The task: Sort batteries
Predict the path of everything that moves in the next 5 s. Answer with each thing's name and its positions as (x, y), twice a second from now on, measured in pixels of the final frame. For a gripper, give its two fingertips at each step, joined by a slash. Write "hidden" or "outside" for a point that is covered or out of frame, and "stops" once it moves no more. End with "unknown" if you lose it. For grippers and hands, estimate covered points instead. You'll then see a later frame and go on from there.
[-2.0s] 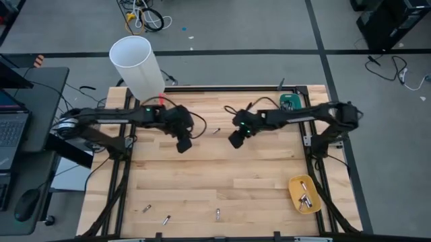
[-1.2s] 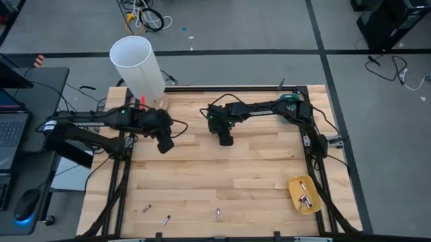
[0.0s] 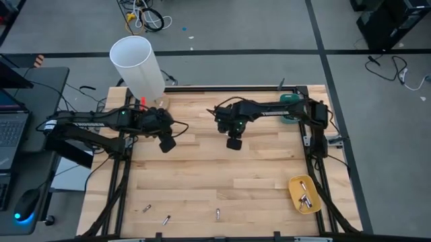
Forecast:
robot's left gripper: (172, 130)/(172, 131) (183, 125)/(184, 126) (199, 132)/(199, 133) (208, 139)/(209, 140) (216, 133)/(216, 134) (216, 139)/(216, 140) (211, 137)/(211, 138) (165, 166)/(165, 167) (145, 187)/(146, 191) (143, 198)/(145, 205) (148, 204)/(150, 211)
robot's right gripper: (232, 137)/(232, 137) (248, 158)/(248, 158) (283, 178)/(283, 178) (298, 193)/(299, 193) (304, 198)/(304, 198) (300, 197)/(304, 194) (269, 181)/(270, 178) (233, 163)/(234, 161) (203, 179)/(205, 176) (202, 188)/(203, 186) (205, 192)/(207, 190)

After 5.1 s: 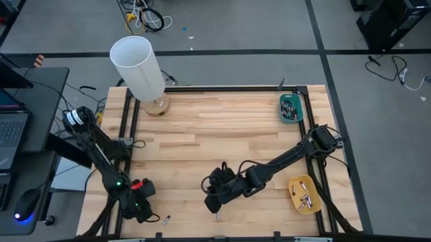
silver battery: hidden hidden hidden hidden (194, 160) (198, 150) hidden hidden hidden hidden hidden
robot's left gripper: (148, 204)/(150, 210) (148, 201)/(150, 205) (154, 197)/(155, 199) (177, 178)/(177, 179) (195, 155)/(196, 155) (199, 147)/(199, 148) (199, 146)/(199, 147) (189, 143)/(190, 146) (179, 146)/(180, 149) (180, 146)/(181, 149) (179, 151)/(181, 155)
robot's right gripper: (205, 192)/(207, 189) (205, 192)/(207, 189) (207, 195)/(208, 192) (218, 190)/(221, 186) (198, 171)/(201, 168) (194, 156)/(197, 152) (194, 153)/(195, 152) (222, 159)/(223, 158) (283, 186)/(284, 185) (300, 199)/(302, 198) (296, 198)/(304, 194)

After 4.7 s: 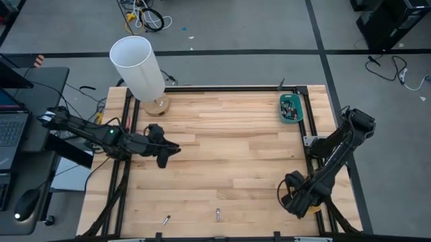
robot's left gripper: (179, 146)/(181, 150) (181, 158)/(182, 162) (181, 165)/(182, 170) (166, 174)/(167, 178) (163, 179)/(163, 183) stops
robot's right gripper: (301, 199)/(304, 197) (278, 193)/(286, 188) (232, 203)/(238, 200) (217, 213)/(223, 211) (214, 219)/(222, 217) (225, 214)/(229, 213) (229, 214)/(232, 212) (228, 207)/(229, 204) (224, 201)/(225, 197) (218, 206)/(219, 200) (224, 211)/(224, 206)

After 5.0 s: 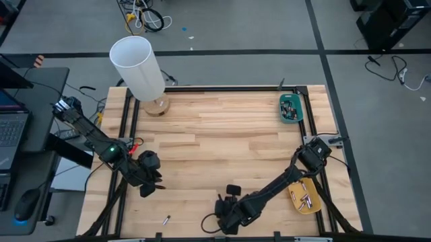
silver battery with black end: (166, 220) (166, 220) (166, 220) (166, 220) (166, 220) (166, 220) hidden hidden hidden hidden (205, 206)
robot's left gripper: (162, 177)/(162, 181) (161, 176)/(162, 180) (162, 175)/(163, 178) (160, 180)/(160, 184) (156, 188)/(156, 192) (159, 201)/(162, 210) (163, 210)/(169, 218) (165, 217)/(171, 226) (166, 212)/(168, 215) (174, 202)/(175, 203) (204, 205)/(204, 207)
robot's right gripper: (224, 211)/(224, 206) (225, 201)/(226, 200) (276, 190)/(276, 189) (309, 197)/(310, 197) (296, 199)/(306, 196) (261, 186)/(270, 184) (245, 172)/(253, 167) (240, 173)/(247, 167) (238, 174)/(244, 169) (228, 178)/(233, 173) (212, 182)/(214, 178)

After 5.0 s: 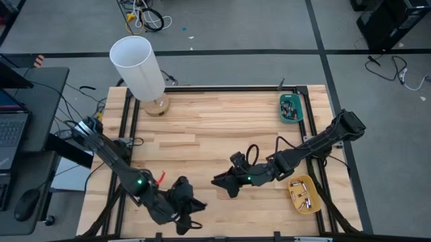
small dark battery: (293, 196) (293, 196) (293, 196) (293, 196) (293, 196) (293, 196) hidden hidden hidden hidden (240, 175)
silver battery with black end: (205, 206) (218, 200) (219, 189) (220, 186) (220, 177) hidden hidden hidden hidden hidden hidden
yellow tray: (304, 194) (304, 194) (304, 194) (304, 194) (304, 194) (304, 194) (304, 194) (304, 194) (300, 193) (281, 185) (253, 169)
robot's left gripper: (204, 205)/(204, 207) (217, 200)/(217, 202) (218, 188)/(219, 190) (220, 185)/(220, 187) (207, 170)/(210, 174) (175, 149)/(179, 154) (173, 144)/(177, 149) (173, 144)/(177, 150) (172, 143)/(176, 149) stops
robot's right gripper: (212, 182)/(214, 178) (216, 194)/(215, 186) (217, 186)/(218, 180) (217, 184)/(217, 183) (227, 168)/(228, 167) (276, 187)/(277, 186) (297, 193)/(298, 192) (292, 205)/(300, 200) (287, 199)/(290, 197) (267, 192)/(268, 191) (238, 167)/(240, 167)

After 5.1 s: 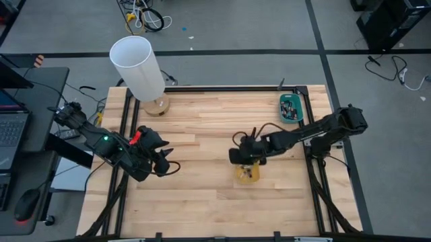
small dark battery: (240, 175) (238, 173) (238, 173) (238, 173) (228, 169) (217, 163) (209, 158) (202, 158) (196, 161) (199, 162) (201, 163)
silver battery: hidden (242, 157) (242, 157) hidden hidden hidden hidden hidden (200, 157) stops
silver battery: hidden (242, 160) (242, 160) (242, 160) hidden hidden hidden (206, 155) (200, 160) stops
silver battery with black end: hidden (242, 164) (241, 163) hidden hidden hidden hidden (205, 157) (200, 164) stops
yellow tray: (247, 166) (246, 167) (246, 167) (246, 167) (237, 162) (225, 157) (216, 151) (207, 150) (200, 155) (202, 154) (204, 154)
robot's left gripper: (170, 142)/(174, 148) (186, 158)/(189, 164) (223, 151)/(225, 157) (242, 148)/(244, 153) (236, 146)/(236, 150) (224, 142)/(224, 143) (212, 132)/(212, 133) (201, 136)/(201, 137) (194, 139)/(194, 140) (198, 137)/(200, 140) (199, 135)/(201, 140)
robot's right gripper: (235, 163)/(237, 163) (225, 151)/(227, 151) (256, 137)/(257, 135) (275, 121)/(276, 120) (283, 129)/(284, 128) (279, 126)/(280, 125) (276, 122)/(277, 122) (276, 123)/(277, 122) (273, 123)/(274, 122) (275, 127)/(280, 123) (281, 121)/(285, 118)

